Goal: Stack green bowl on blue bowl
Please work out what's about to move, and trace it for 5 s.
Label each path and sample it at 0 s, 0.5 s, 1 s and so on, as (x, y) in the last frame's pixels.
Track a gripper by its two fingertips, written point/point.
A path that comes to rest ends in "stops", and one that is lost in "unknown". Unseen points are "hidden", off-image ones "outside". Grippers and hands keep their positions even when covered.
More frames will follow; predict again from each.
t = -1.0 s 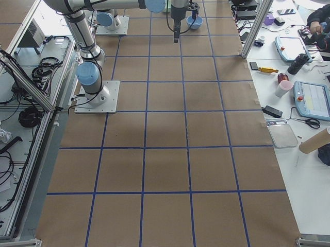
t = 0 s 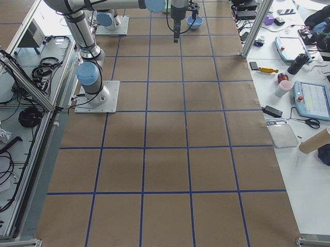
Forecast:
green bowl: (170, 7) (170, 7) (170, 7) (170, 7) (170, 7) (170, 7) (170, 7) hidden hidden (191, 10) (193, 14)
right gripper: outside outside outside outside outside outside (170, 4)/(170, 2) outside outside (192, 7)/(192, 6) (193, 10)/(193, 8)

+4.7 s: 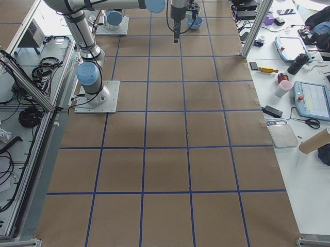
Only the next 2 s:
green bowl: (191, 10) (193, 15) (195, 20) stops
right gripper: (192, 7)/(192, 6) (193, 12)/(193, 10) (195, 16)/(195, 13) outside outside

